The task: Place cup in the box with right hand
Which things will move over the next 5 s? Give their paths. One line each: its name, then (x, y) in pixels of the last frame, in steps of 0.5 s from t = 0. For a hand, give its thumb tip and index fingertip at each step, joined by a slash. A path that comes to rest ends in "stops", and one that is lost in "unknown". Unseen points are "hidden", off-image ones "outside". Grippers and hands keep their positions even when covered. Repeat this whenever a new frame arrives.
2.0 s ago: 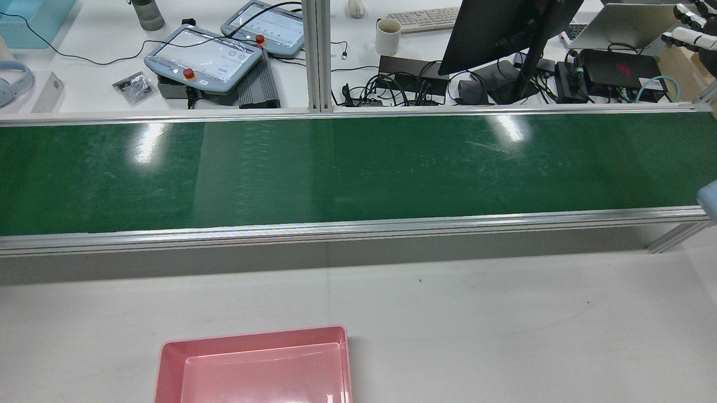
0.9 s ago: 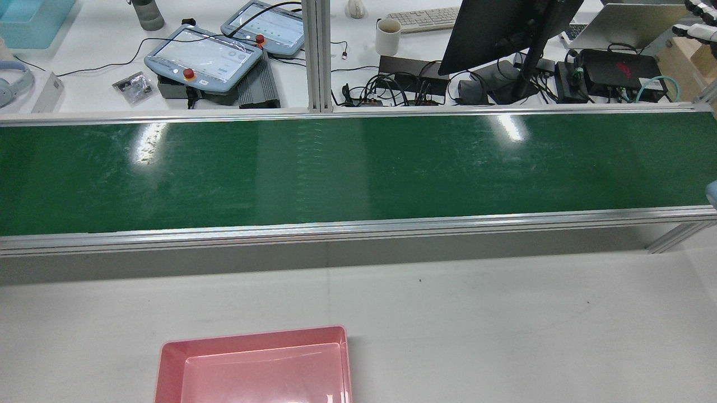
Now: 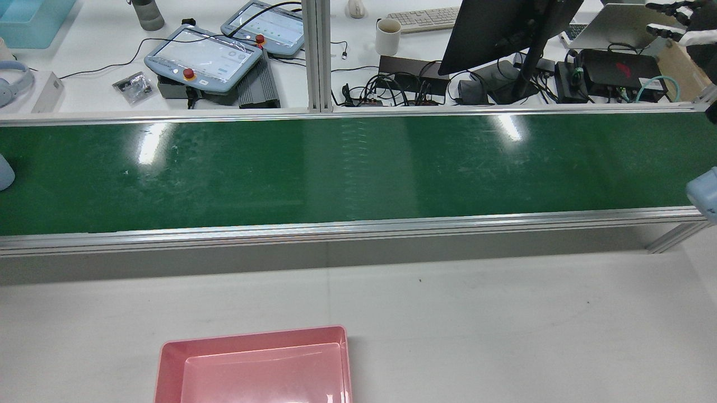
light blue plastic cup: (1, 169) (14, 159) (40, 158) (67, 157) (96, 155) (126, 154) (156, 153) (186, 152) (217, 151) (247, 150) (276, 149)
right robot hand: (680, 41)/(648, 6) (673, 62)/(646, 12) (645, 70)/(626, 10) (621, 76)/(608, 8) (617, 73)/(605, 10) (612, 71)/(601, 11) (613, 67)/(600, 11) (624, 59)/(604, 8) (623, 55)/(599, 5) (622, 58)/(592, 5) (604, 70)/(572, 12)

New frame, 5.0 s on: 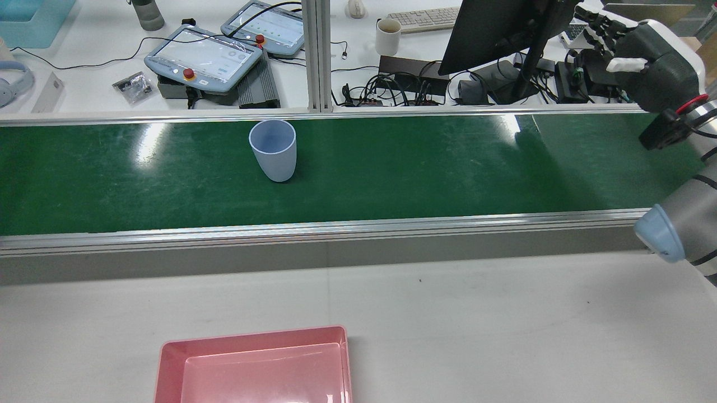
light blue plastic cup: (273, 149) (304, 148) (333, 148) (361, 147) (390, 146) (419, 145) (445, 144) (472, 145) (494, 145) (505, 143) (506, 139)
right robot hand: (607, 68)/(575, 10) (570, 96)/(538, 33) (533, 124)/(511, 52) (520, 137)/(505, 61) (508, 149)/(498, 70) (501, 157)/(488, 82) (495, 164)/(484, 92) (489, 171)/(479, 102) (484, 177)/(472, 115) (483, 167)/(474, 119) (485, 146)/(474, 109)

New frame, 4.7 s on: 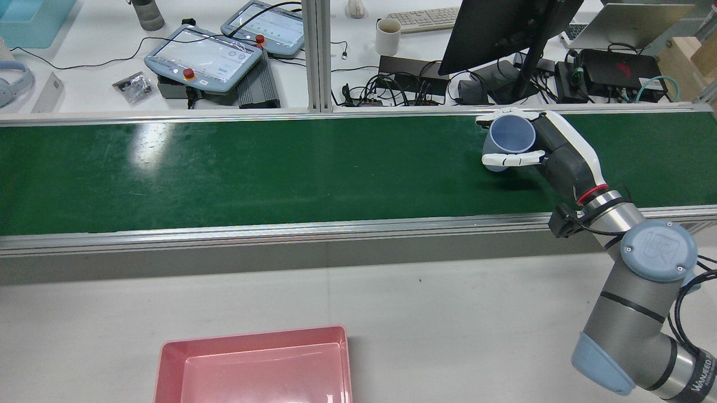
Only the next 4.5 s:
light blue plastic cup: (507, 142) (505, 136) (495, 139) (430, 217) (366, 294) (319, 352) (318, 358) (318, 376) (319, 399) (317, 402)
right robot hand: (483, 160)/(476, 120) (488, 135)/(473, 101) (484, 124)/(462, 94) (415, 219)/(392, 181) (347, 315)/(323, 269) (295, 385)/(270, 333) (290, 390)/(262, 335) (294, 378)/(263, 321) (369, 272)/(344, 228) (441, 177)/(427, 148)

